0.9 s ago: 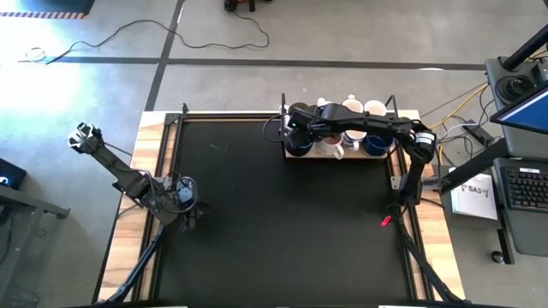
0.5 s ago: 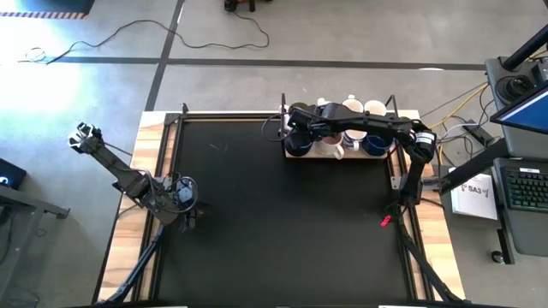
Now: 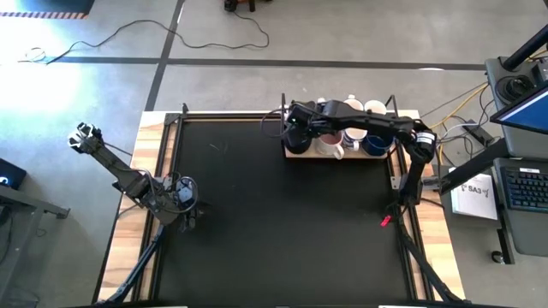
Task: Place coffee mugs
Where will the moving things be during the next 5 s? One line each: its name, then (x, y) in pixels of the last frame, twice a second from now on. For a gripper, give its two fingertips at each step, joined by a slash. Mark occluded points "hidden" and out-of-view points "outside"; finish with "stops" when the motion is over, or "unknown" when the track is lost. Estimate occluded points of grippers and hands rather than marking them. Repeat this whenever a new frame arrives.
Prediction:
left gripper: (210, 206)/(205, 214) (212, 205)/(208, 213) (203, 189)/(201, 198) (205, 182)/(204, 190) (212, 185)/(211, 194) (214, 183)/(213, 191) (214, 182)/(213, 191) (212, 180)/(211, 188) (211, 178)/(210, 186) (211, 173)/(210, 181) (210, 167)/(211, 175)
right gripper: (289, 137)/(284, 133) (289, 142)/(284, 135) (311, 154)/(311, 146) (324, 179)/(326, 173) (328, 195)/(329, 189) (331, 204)/(331, 198) (332, 204)/(332, 199) (333, 203)/(333, 198) (340, 195)/(340, 190) (352, 180)/(353, 175) (365, 165)/(366, 160)

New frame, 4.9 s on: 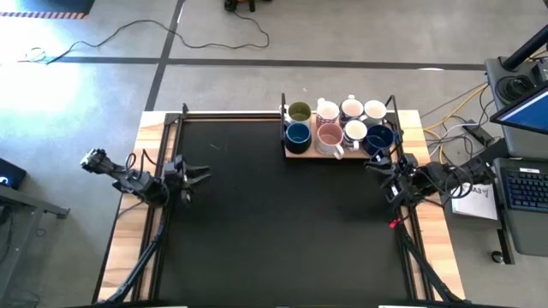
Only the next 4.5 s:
right gripper: (364, 168)/(365, 163) (369, 155)/(372, 151) stops

